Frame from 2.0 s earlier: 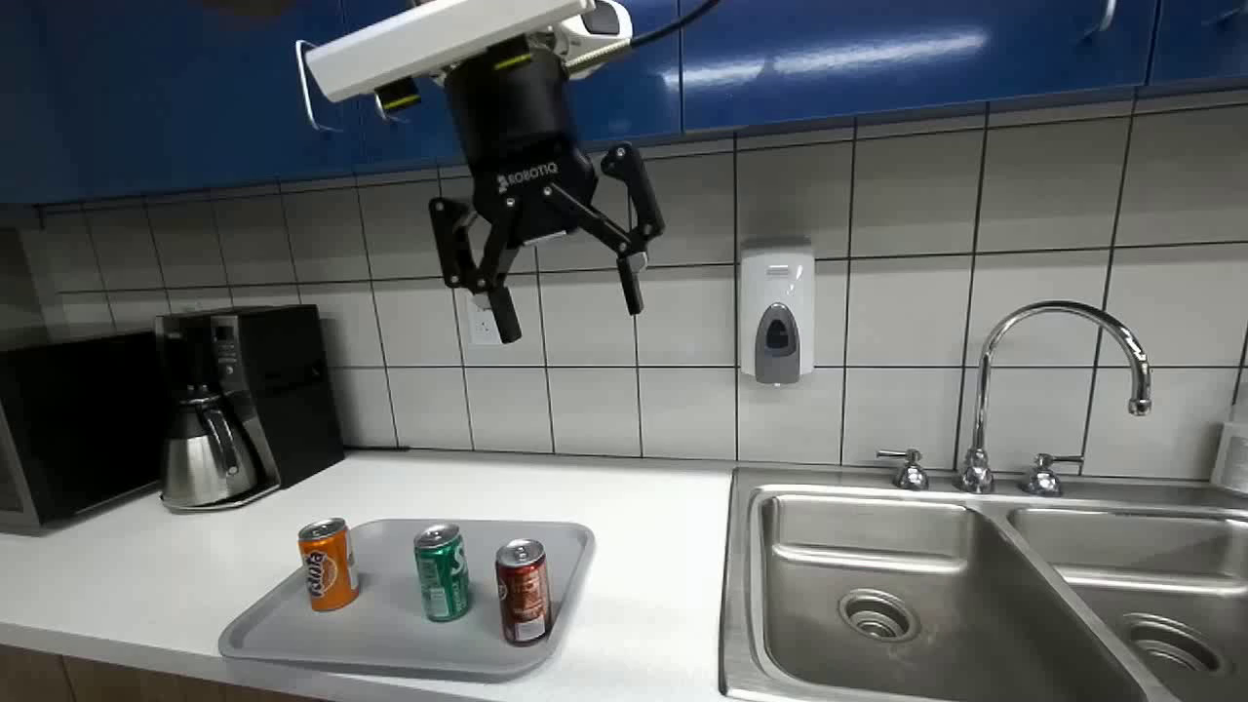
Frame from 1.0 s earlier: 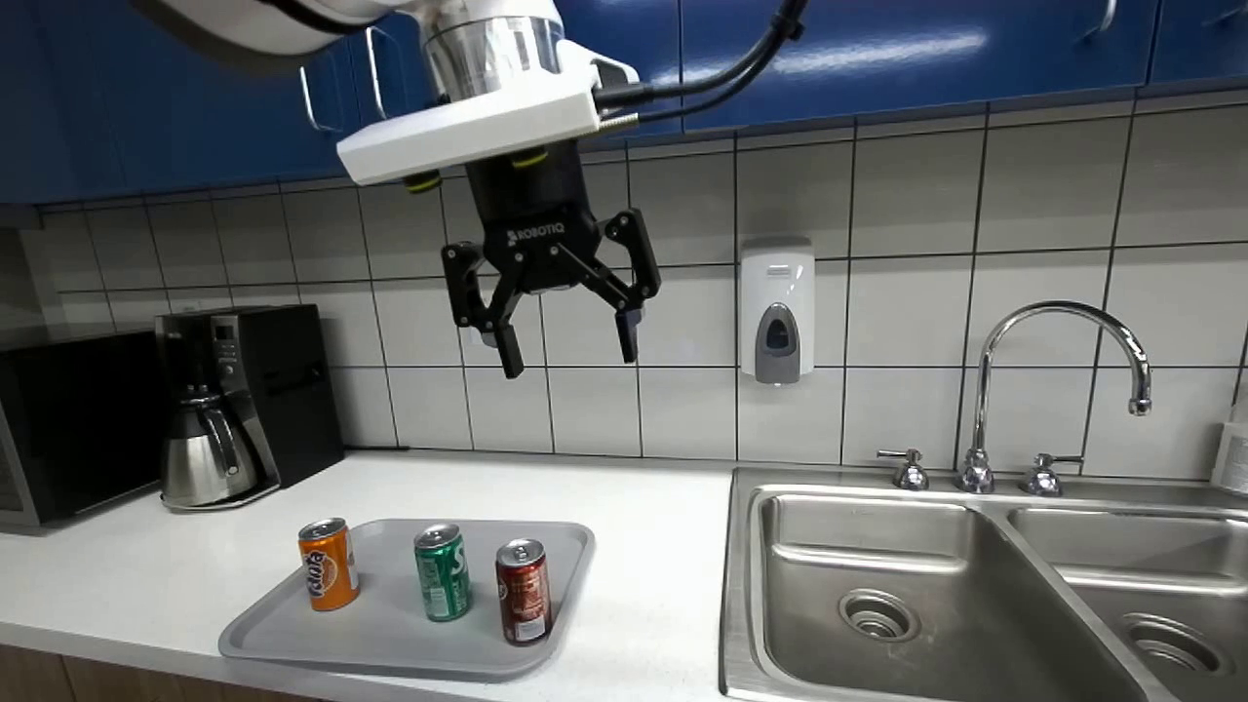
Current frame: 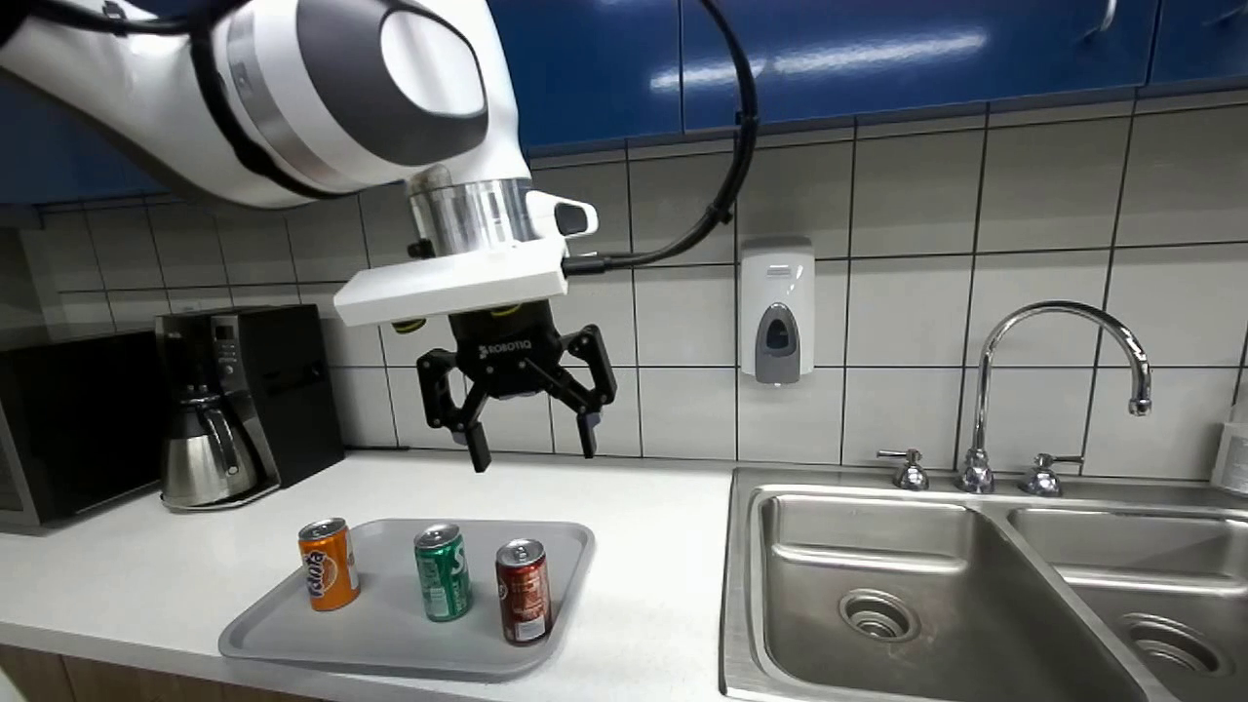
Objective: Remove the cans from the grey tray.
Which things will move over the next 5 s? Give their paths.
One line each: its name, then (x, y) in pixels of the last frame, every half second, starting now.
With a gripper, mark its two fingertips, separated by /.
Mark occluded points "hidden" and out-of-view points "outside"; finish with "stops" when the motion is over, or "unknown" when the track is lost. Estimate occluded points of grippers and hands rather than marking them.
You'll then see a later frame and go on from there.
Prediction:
gripper: (590, 452)/(490, 468) (578, 487)/(486, 504) (568, 528)/(482, 542) (560, 558)/(476, 572) (555, 576)/(472, 590) (553, 580)/(474, 592) (559, 574)/(484, 584) stops

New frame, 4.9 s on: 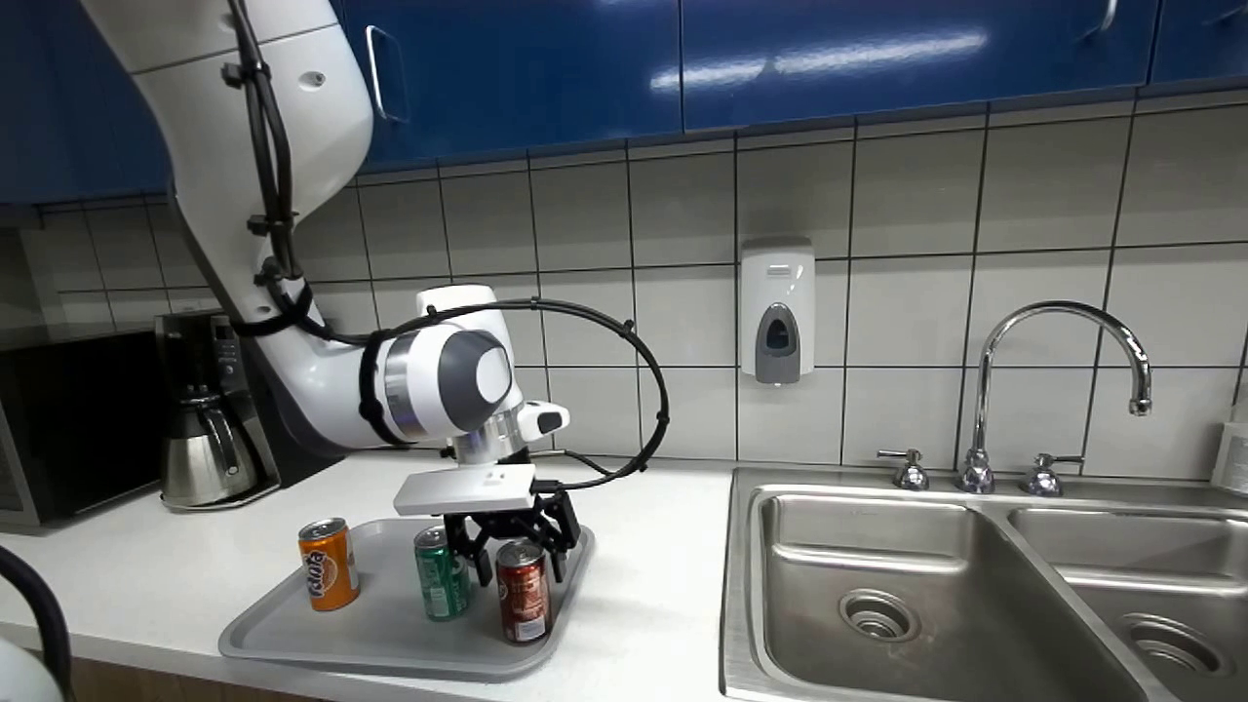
red soda can: (523, 591) (521, 591) (528, 578) (535, 564) (547, 552) (576, 560) (602, 572) (618, 582) (628, 589) stops
gripper: (558, 577)/(489, 583) (548, 587)/(499, 592) (546, 587)/(500, 591) (545, 561)/(498, 563) (572, 550)/(526, 550) (603, 557)/(556, 554) (629, 574)/(582, 570) (644, 582)/(598, 577) (655, 590)/(609, 585) (673, 563)/(606, 556) (674, 513)/(607, 509)

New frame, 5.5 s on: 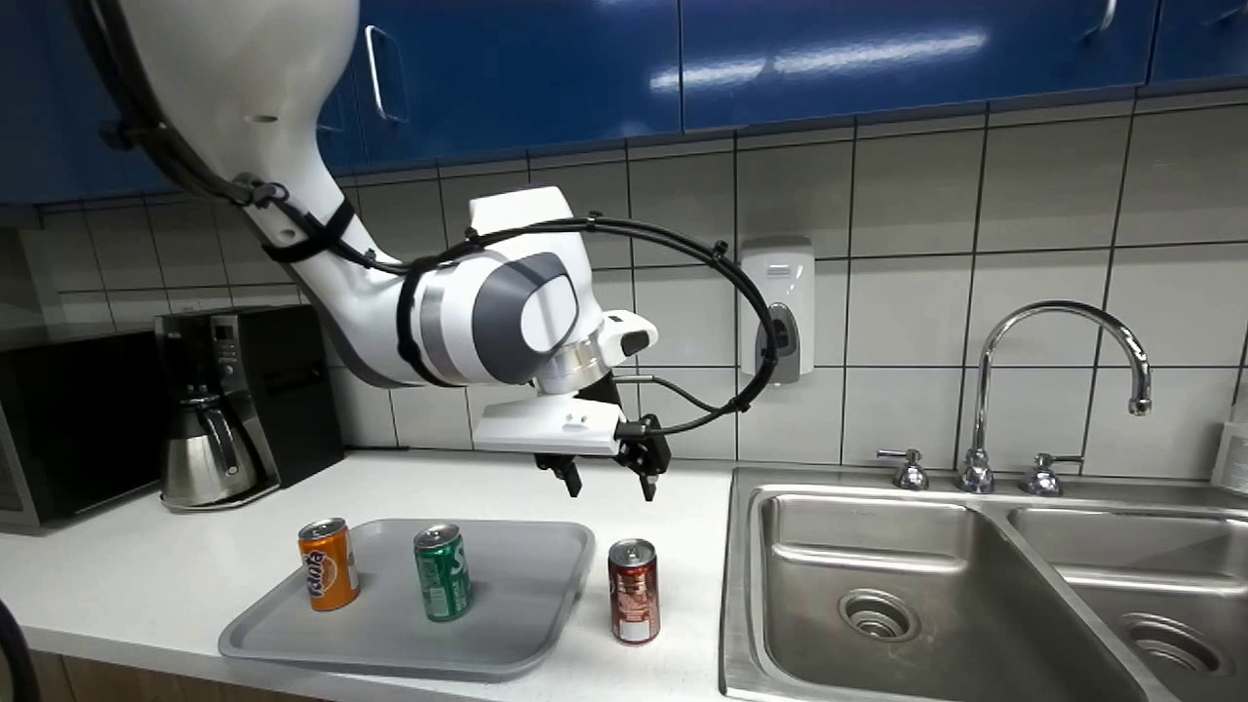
gripper: (649, 495)/(579, 495) (599, 481)/(531, 485) (551, 477)/(482, 483) (508, 481)/(438, 489) (483, 497)/(411, 509) (474, 515)/(399, 529) (464, 534)/(388, 549) (460, 550)/(385, 566) (466, 550)/(393, 566) (473, 553)/(401, 568) (465, 562)/(418, 572)

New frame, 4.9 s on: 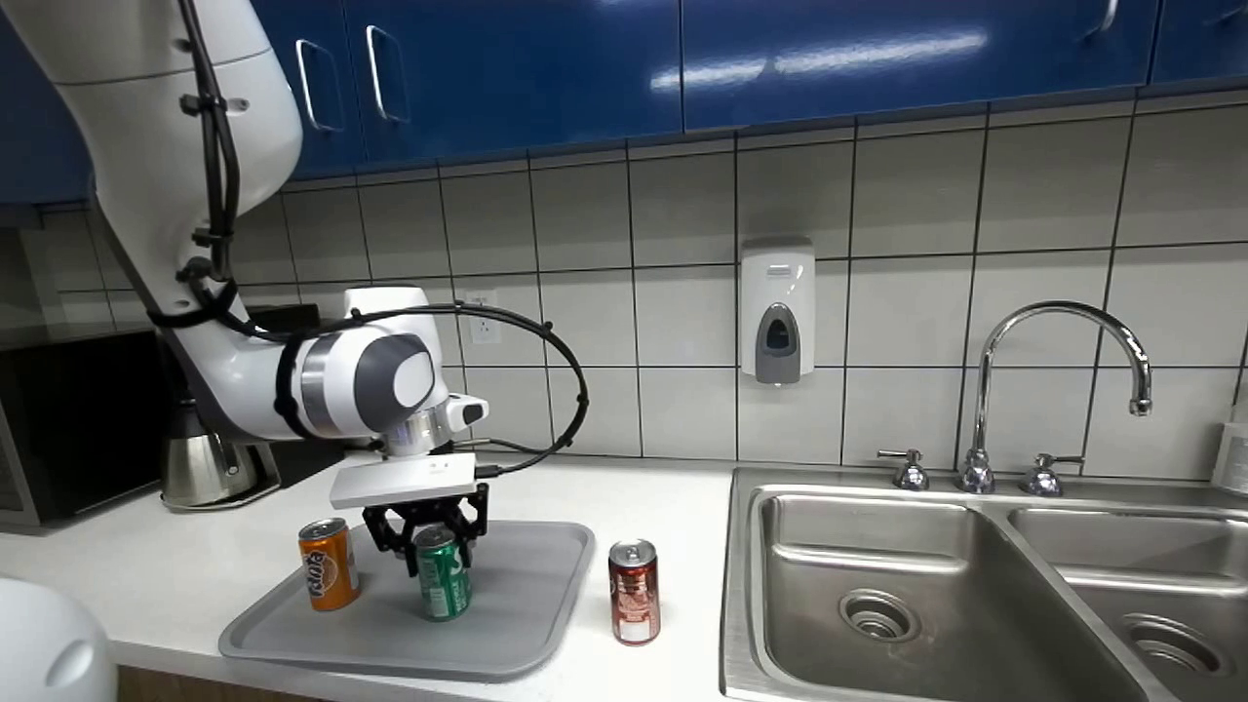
green soda can: (443, 571) (445, 565) (451, 553) (463, 529) (482, 499) (514, 473) (554, 464) (591, 461) (619, 471) (639, 488) (647, 505)
gripper: (466, 561)/(416, 572) (466, 560)/(419, 570) (473, 544)/(427, 553) (485, 524)/(440, 532) (503, 492)/(459, 498) (534, 466)/(491, 471) (574, 458)/(531, 463) (612, 455)/(570, 460) (641, 463)/(599, 469) (660, 483)/(619, 489) (667, 501)/(627, 506)

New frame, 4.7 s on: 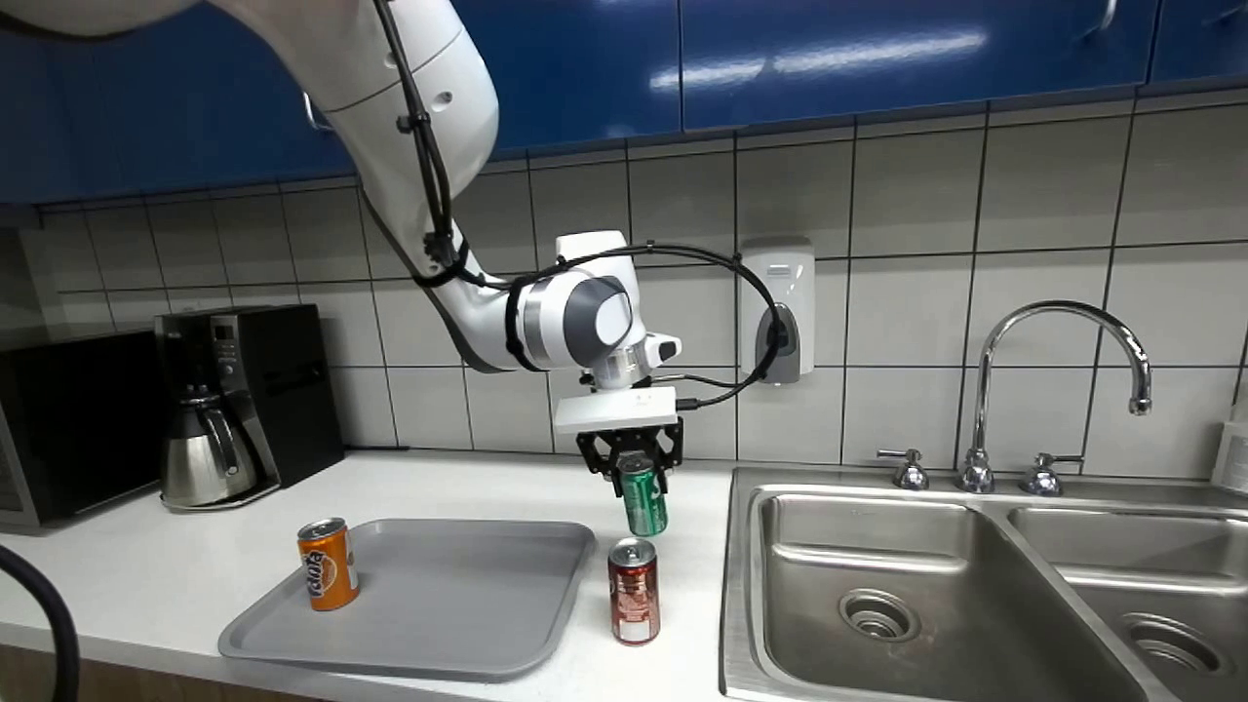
green soda can: (643, 495) (649, 510) (652, 519) (654, 524) stops
gripper: (663, 490)/(623, 496) (669, 504)/(629, 509) (673, 514)/(633, 518) (679, 517)/(633, 522) (696, 495)/(635, 501) (689, 468)/(628, 476) (655, 455)/(592, 466) (603, 452)/(538, 465) (569, 448)/(502, 463) (569, 449)/(502, 464) (519, 443)/(454, 461)

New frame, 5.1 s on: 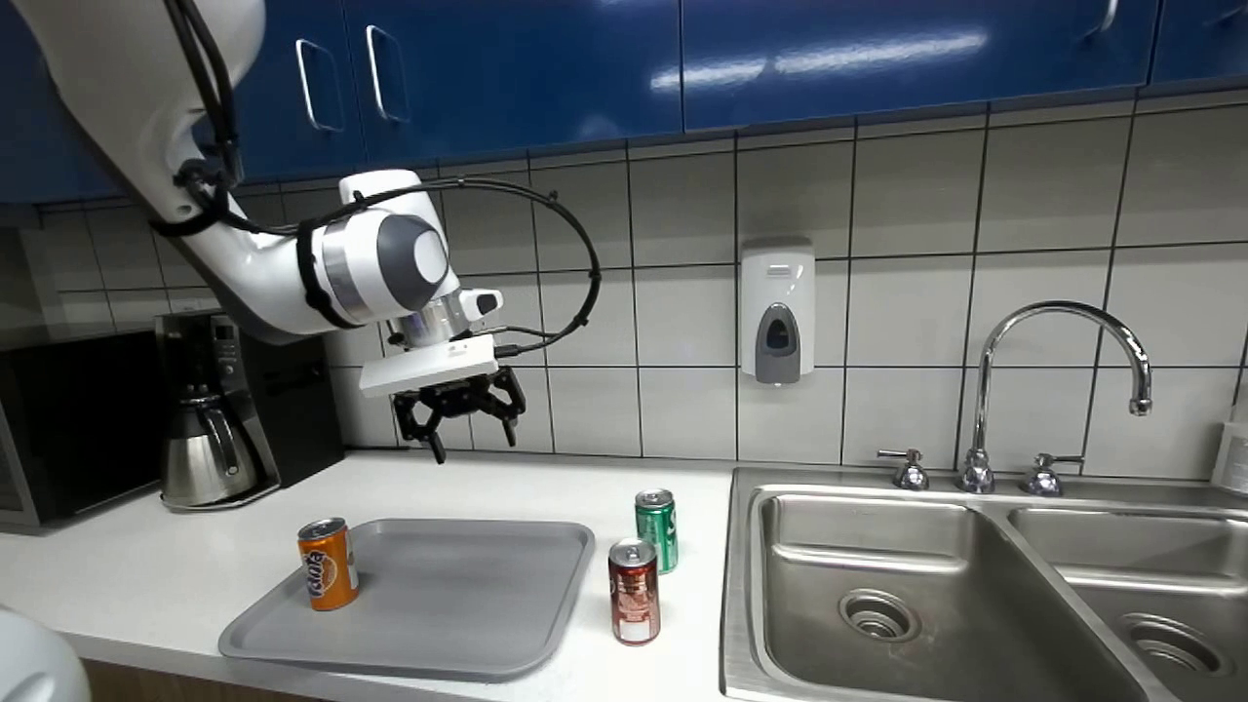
gripper: (511, 442)/(446, 460) (457, 437)/(394, 455) (421, 443)/(358, 459) (403, 453)/(340, 468) (383, 475)/(319, 491) (372, 497)/(306, 515) (370, 516)/(302, 537) (367, 537)/(297, 558) (365, 547)/(294, 567) (355, 555)/(307, 569) (355, 539)/(307, 552)

